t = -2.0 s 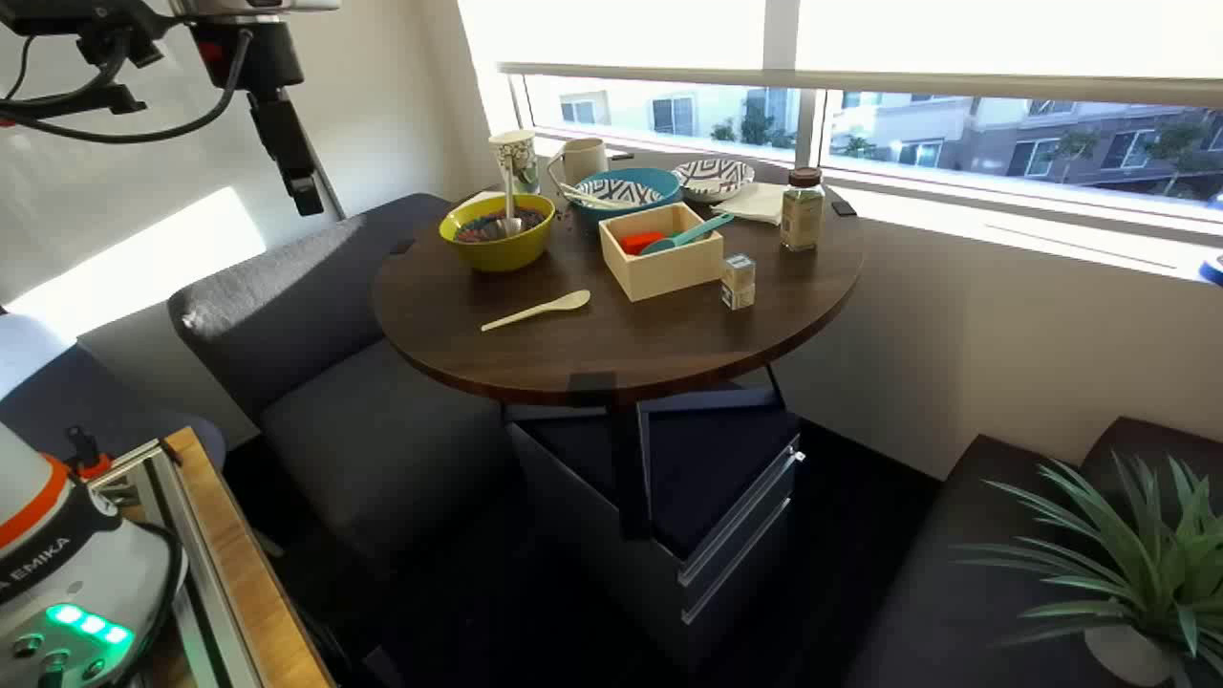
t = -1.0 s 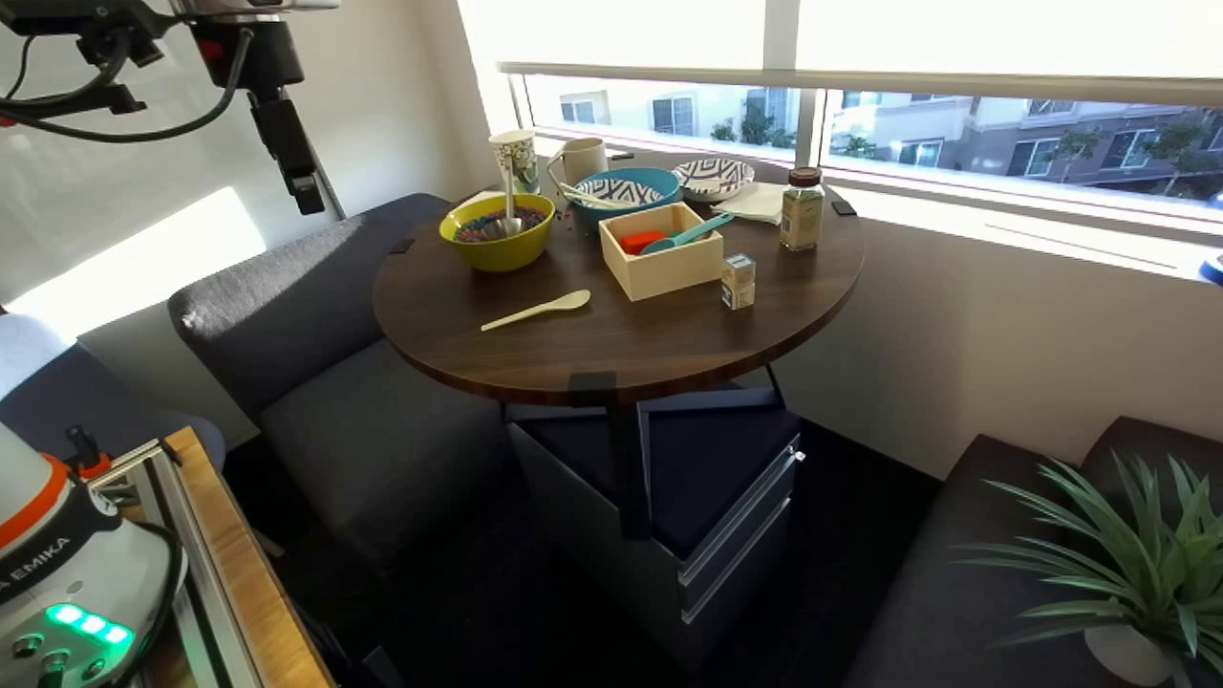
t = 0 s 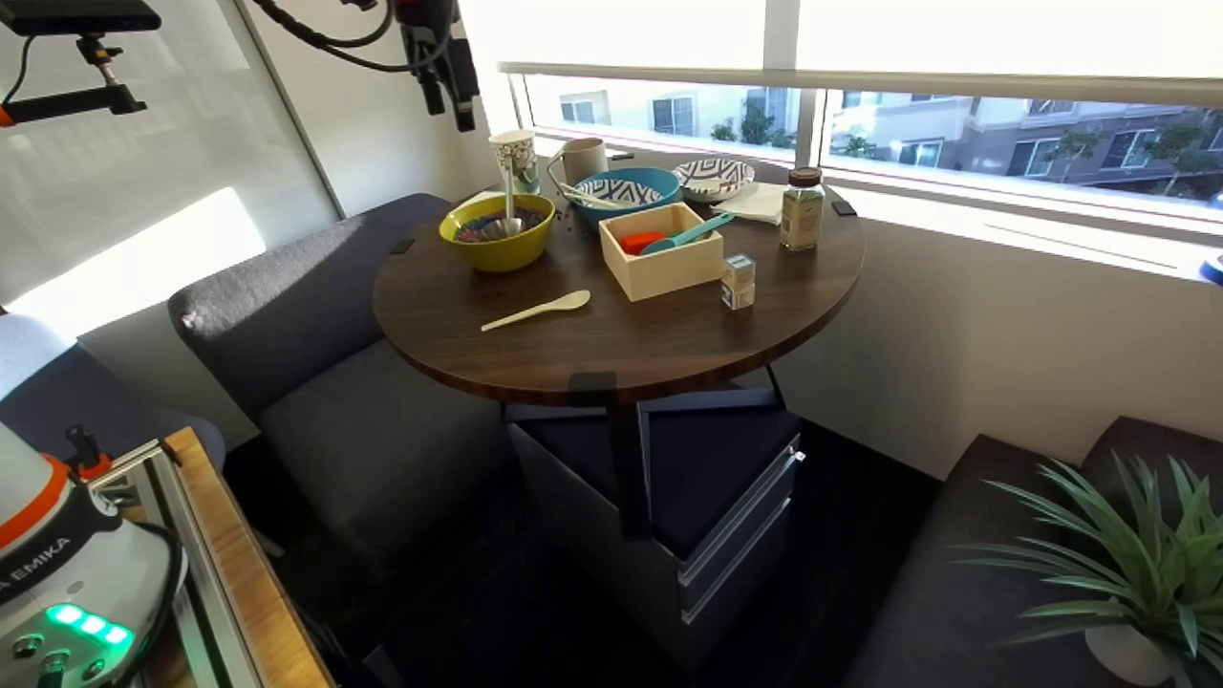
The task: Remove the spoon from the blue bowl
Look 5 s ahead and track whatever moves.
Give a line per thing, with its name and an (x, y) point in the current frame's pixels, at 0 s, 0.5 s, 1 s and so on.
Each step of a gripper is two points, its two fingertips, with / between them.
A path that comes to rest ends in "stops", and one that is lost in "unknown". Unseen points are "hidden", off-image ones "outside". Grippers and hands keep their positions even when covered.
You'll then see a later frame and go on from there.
gripper: (468, 131)/(440, 116) (536, 133)/(503, 116) (543, 129)/(510, 112) (579, 162)/(550, 143) (605, 183)/(586, 167) (618, 203)/(607, 191) (615, 209)/(604, 194) (615, 205)/(605, 193) (611, 212)/(602, 199) stops

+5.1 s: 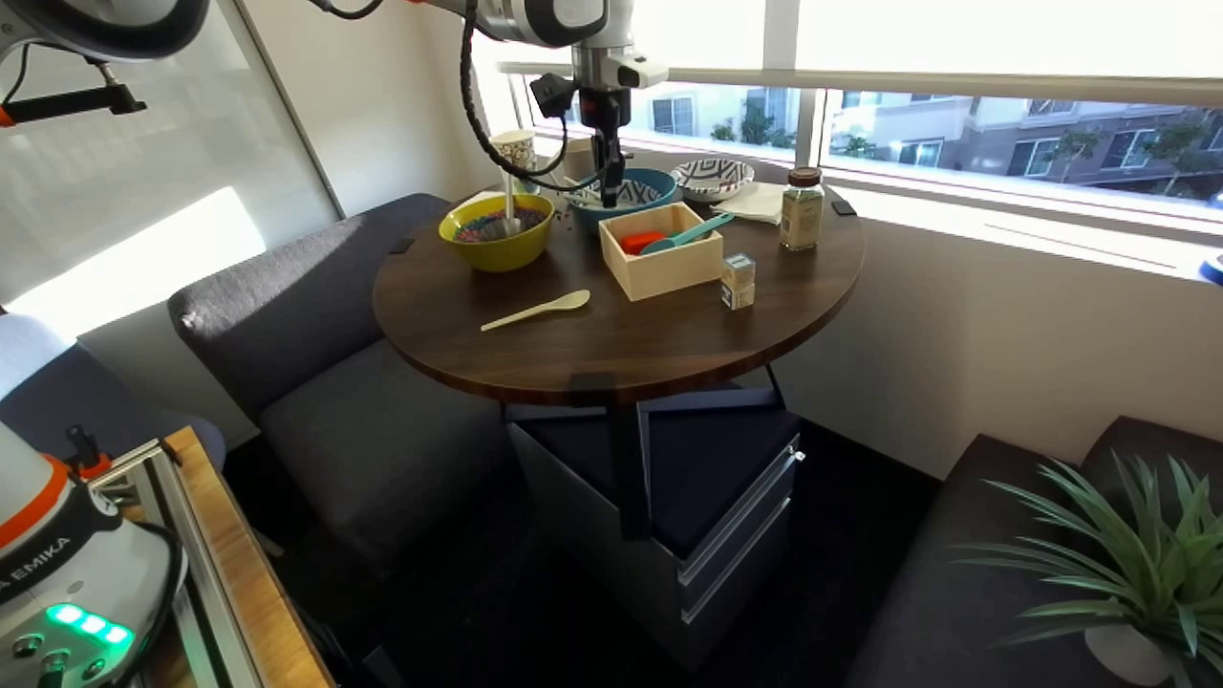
cream spoon: (608, 203) (609, 180) (611, 157) (609, 141) (596, 148) (538, 201) (507, 225) (511, 228) (515, 247) (519, 280) (523, 291)
gripper: (610, 209)/(609, 206) (608, 198)/(607, 196) (601, 158)/(601, 156) (617, 134)/(616, 132) (598, 145)/(596, 143) (533, 210)/(531, 206) (499, 225)/(499, 221) (508, 216)/(507, 212) (506, 254)/(506, 251) (511, 283)/(511, 280) (511, 294)/(511, 291)

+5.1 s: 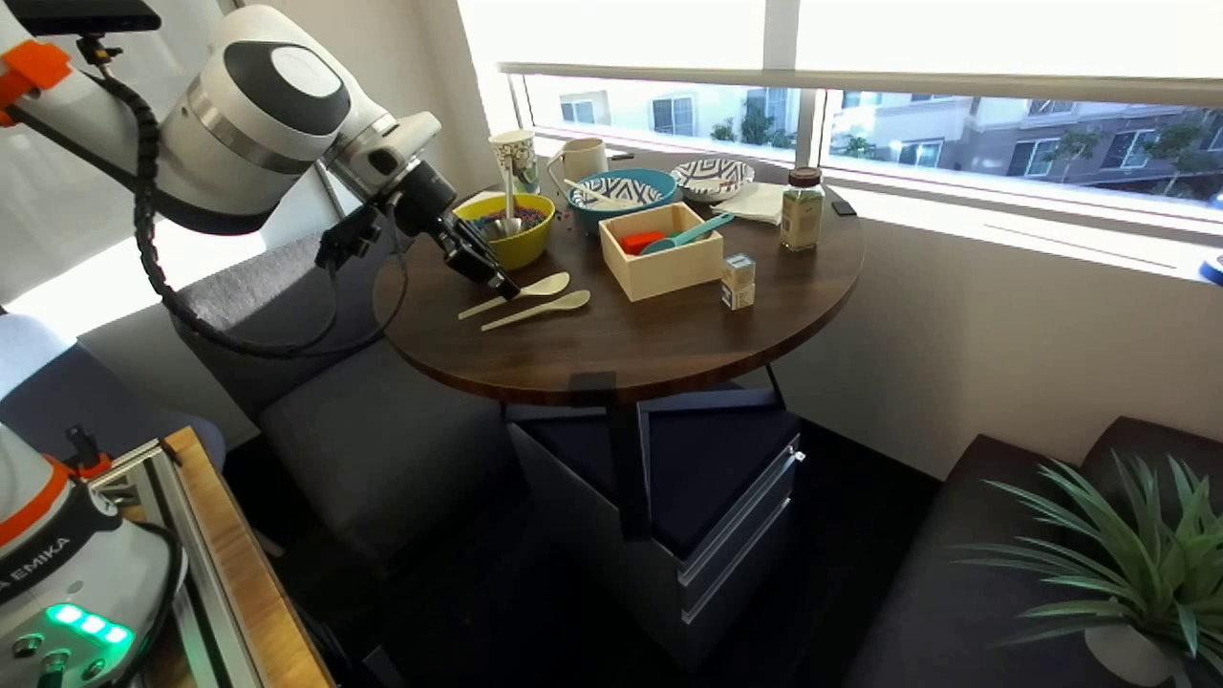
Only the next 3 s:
cream spoon: (524, 292) (538, 296) (547, 299) stops
gripper: (514, 294)/(513, 291) (530, 297)/(529, 294) (540, 302)/(539, 299) (544, 297)/(540, 284) (542, 253)/(528, 232) (533, 222)/(509, 203) (513, 102)/(482, 96)

